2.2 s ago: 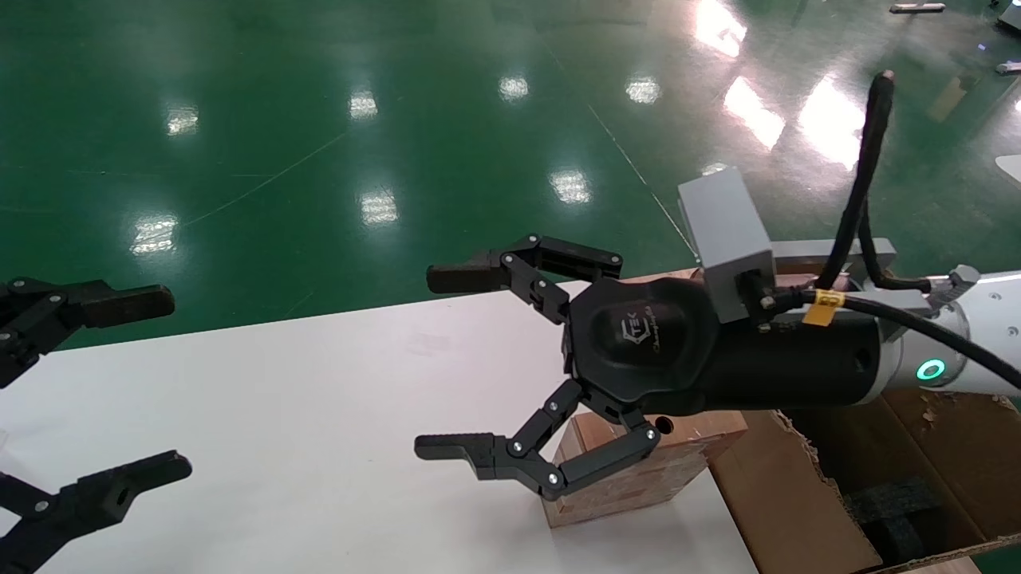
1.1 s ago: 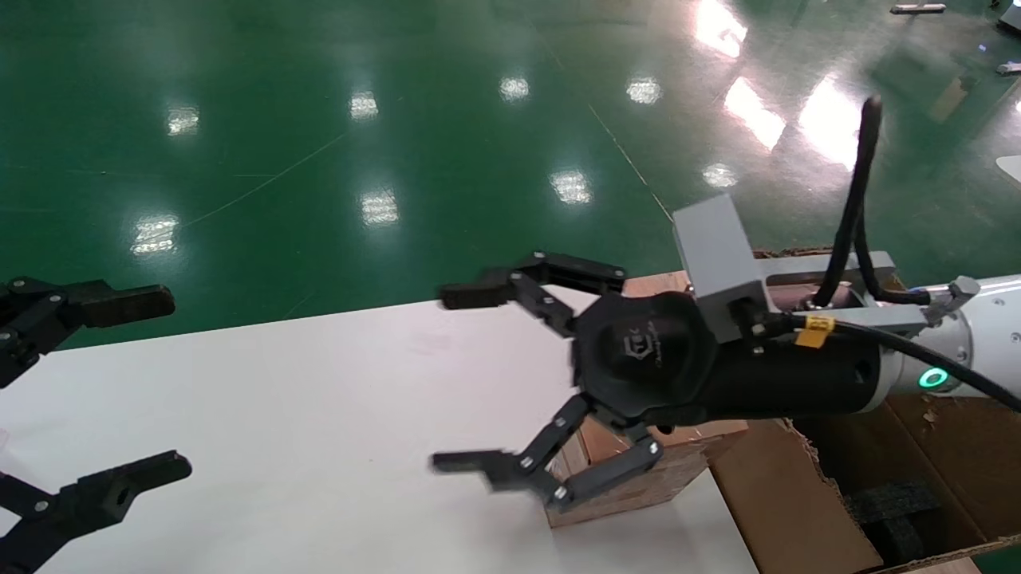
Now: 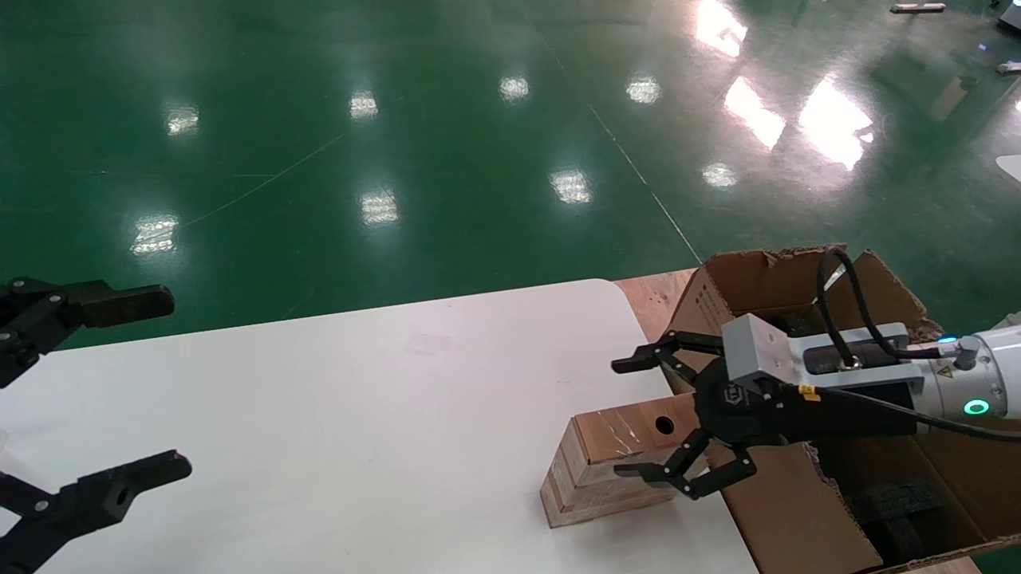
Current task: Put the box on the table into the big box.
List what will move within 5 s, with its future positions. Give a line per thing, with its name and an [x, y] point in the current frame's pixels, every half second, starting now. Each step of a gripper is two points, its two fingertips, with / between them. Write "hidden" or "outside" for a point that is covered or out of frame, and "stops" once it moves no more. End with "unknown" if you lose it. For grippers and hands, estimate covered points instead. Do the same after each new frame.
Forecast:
small brown cardboard box: [638, 458] [638, 458] [638, 458] [638, 458] [638, 459] [638, 461] [652, 439] [722, 320] [791, 202] [865, 191] [944, 341]
robot's left gripper: [74, 458]/[65, 310] [74, 458]/[65, 310] [74, 458]/[65, 310] [74, 458]/[65, 310] [74, 457]/[65, 310] [82, 447]/[73, 315] [101, 414]/[94, 334] [110, 383]/[107, 358] [110, 374]/[109, 366] stops
robot's right gripper: [618, 459]/[615, 378] [642, 468]/[639, 390] [646, 480]/[640, 401] [651, 487]/[645, 409] [653, 487]/[647, 409] [651, 486]/[645, 411] [645, 478]/[640, 421] [619, 450]/[617, 416] [673, 246]/[680, 213] [927, 179]/[948, 156] [961, 278]/[983, 264]

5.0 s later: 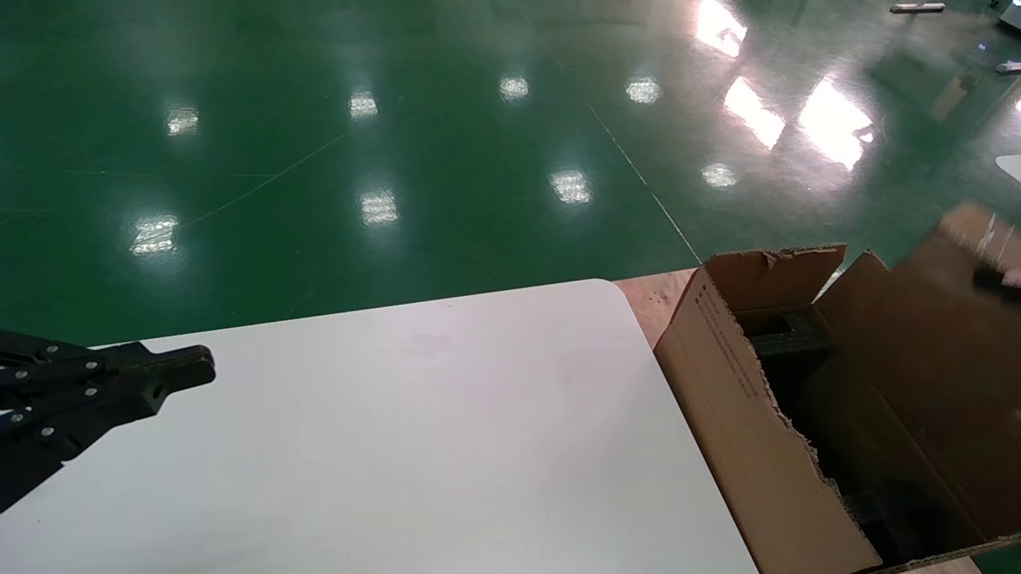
small brown cardboard box: [944, 341] [944, 383] [934, 384] [924, 387] [920, 398] [922, 402] [921, 400] [912, 386] [911, 397] [909, 400] [872, 427]
robot's left gripper: [110, 374]/[109, 366] [110, 374]/[109, 366] [110, 375]/[109, 365] [108, 392]/[104, 350] [94, 429]/[86, 325] [77, 453]/[68, 312] stops
robot's right gripper: [961, 278]/[983, 264] [957, 306]/[982, 296] [940, 310]/[966, 303] [941, 328]/[967, 323] [946, 342]/[972, 338] [948, 346]/[974, 343] [939, 336]/[964, 333] [928, 332]/[953, 330] [931, 343]/[957, 340] [932, 348]/[959, 345] [928, 350]/[968, 344]

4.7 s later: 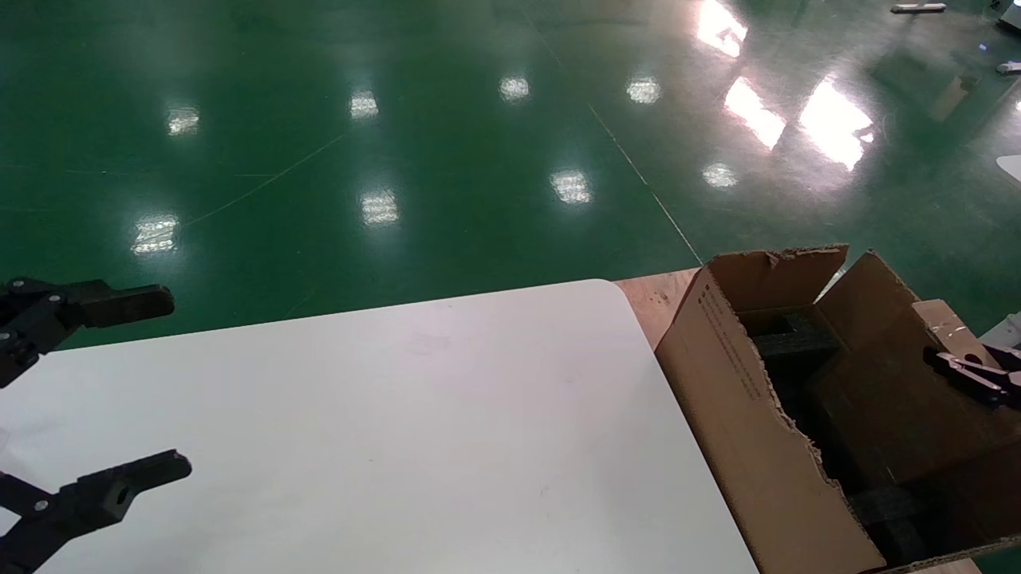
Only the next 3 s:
small brown cardboard box: [913, 400] [845, 445] stops
robot's right gripper: [932, 349]/[962, 345] [916, 340]/[963, 332] [815, 234]/[870, 203] [690, 102]/[745, 39] [625, 100]/[675, 31] [471, 151]/[507, 60] [370, 269]/[390, 142]

